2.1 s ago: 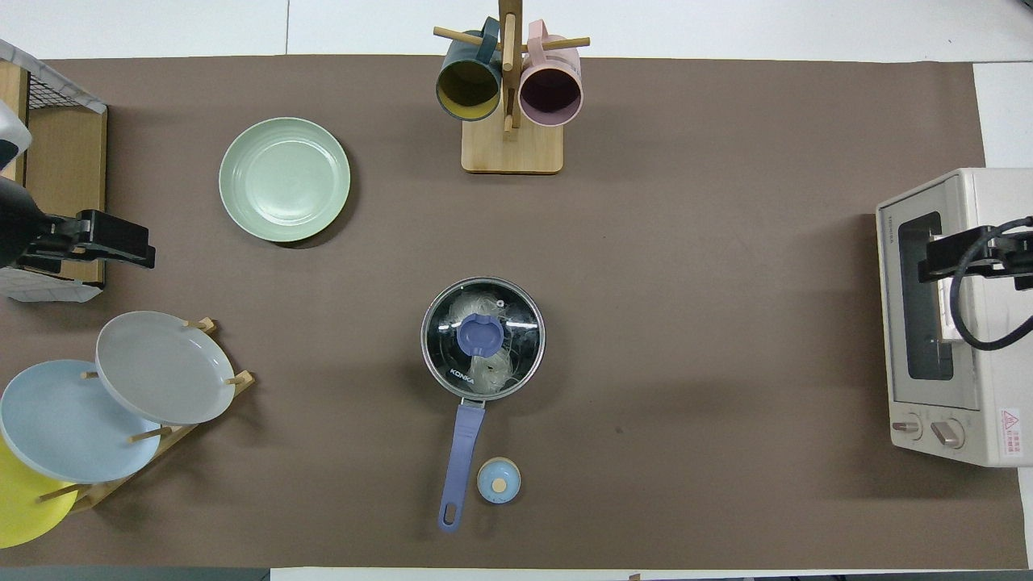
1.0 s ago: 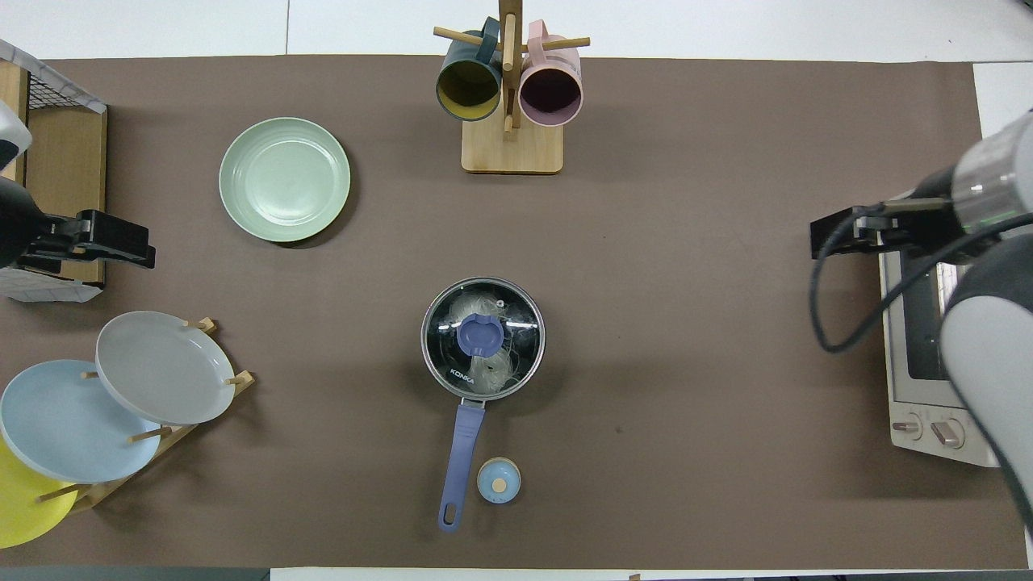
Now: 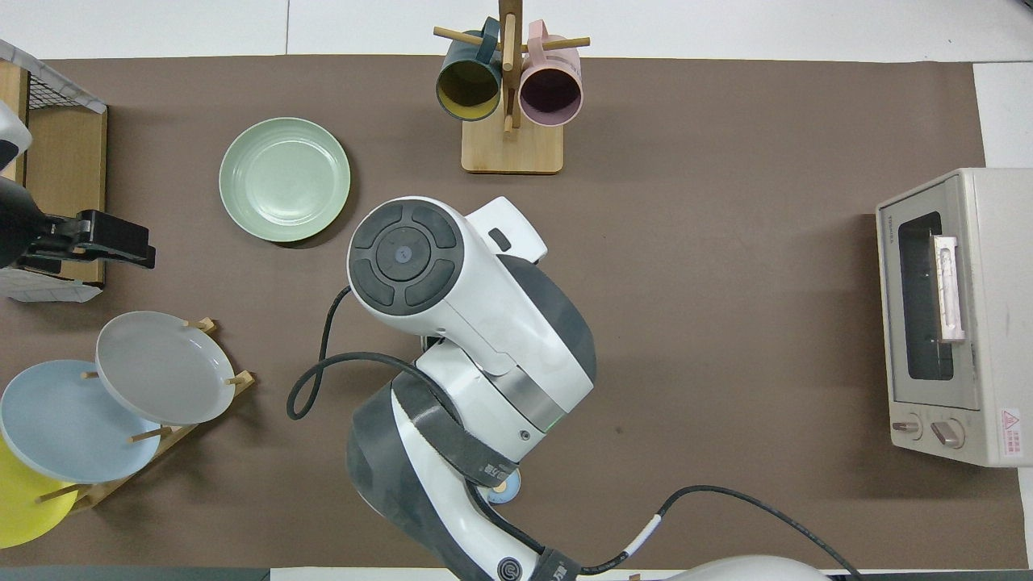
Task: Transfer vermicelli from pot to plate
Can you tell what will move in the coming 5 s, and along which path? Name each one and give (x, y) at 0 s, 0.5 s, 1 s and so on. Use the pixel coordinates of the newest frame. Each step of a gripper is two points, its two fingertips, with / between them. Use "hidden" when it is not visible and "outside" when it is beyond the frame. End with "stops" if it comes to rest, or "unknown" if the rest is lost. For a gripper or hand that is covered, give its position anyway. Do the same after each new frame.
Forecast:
glass lid with blue knob: hidden hidden hidden hidden hidden (513, 302) (616, 250) (755, 223) (786, 252) (775, 272) (773, 279)
robot's left gripper: (144, 256)/(54, 261) (144, 256)/(54, 261) (144, 256)/(54, 261) (144, 256)/(54, 261) (144, 256)/(54, 261) (145, 256)/(56, 261) (211, 266)/(122, 265) (415, 321)/(340, 319) (520, 352)/(457, 349) stops
robot's right gripper: (508, 306)/(436, 298) (505, 307)/(437, 303) (512, 327)/(446, 330) (514, 334)/(454, 338) (507, 336)/(463, 339) (515, 314)/(468, 318) (652, 226)/(603, 233) (811, 210)/(765, 215) (811, 243)/(769, 248) (809, 273)/(768, 277) (807, 274)/(764, 278)

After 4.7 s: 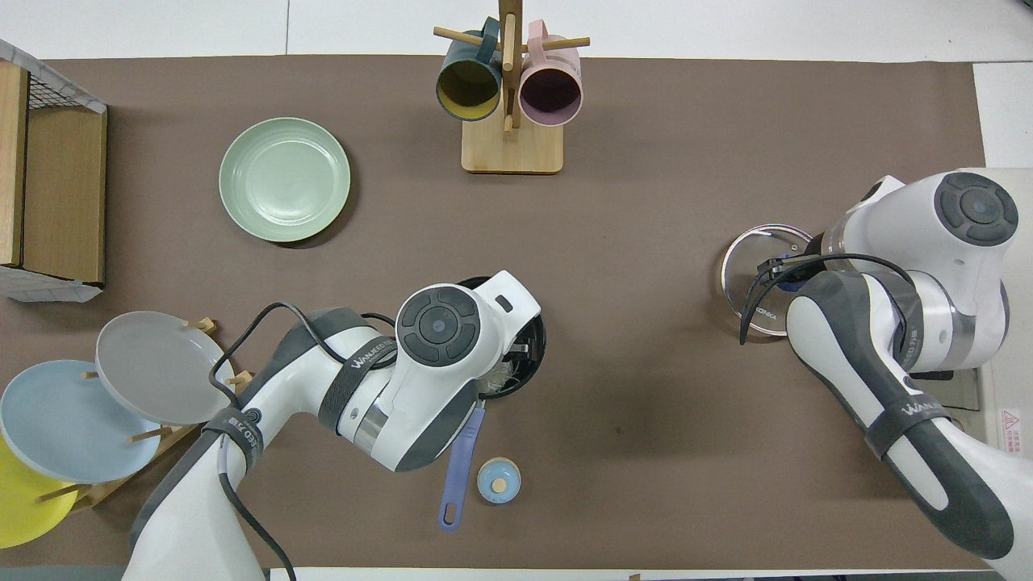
white vermicelli bundle: (484, 342) (484, 342) (484, 339) (390, 279) (253, 210) (264, 190) (284, 186) stops
robot's left gripper: (513, 350)/(454, 347) (505, 349)/(468, 348) (490, 345)/(480, 344) (398, 292)/(386, 293) (242, 213)/(230, 216) (261, 186)/(251, 188) (280, 186)/(270, 186) (283, 178)/(235, 180) (179, 198)/(105, 205) (124, 273)/(36, 285) (135, 268)/(44, 278)
robot's right gripper: (806, 275)/(765, 279) (814, 271)/(760, 277) (857, 242)/(791, 248) (955, 250)/(871, 257) (974, 259)/(886, 266) (977, 255)/(888, 262) (986, 252)/(896, 258) (985, 251)/(895, 258) (984, 255)/(894, 261) stops

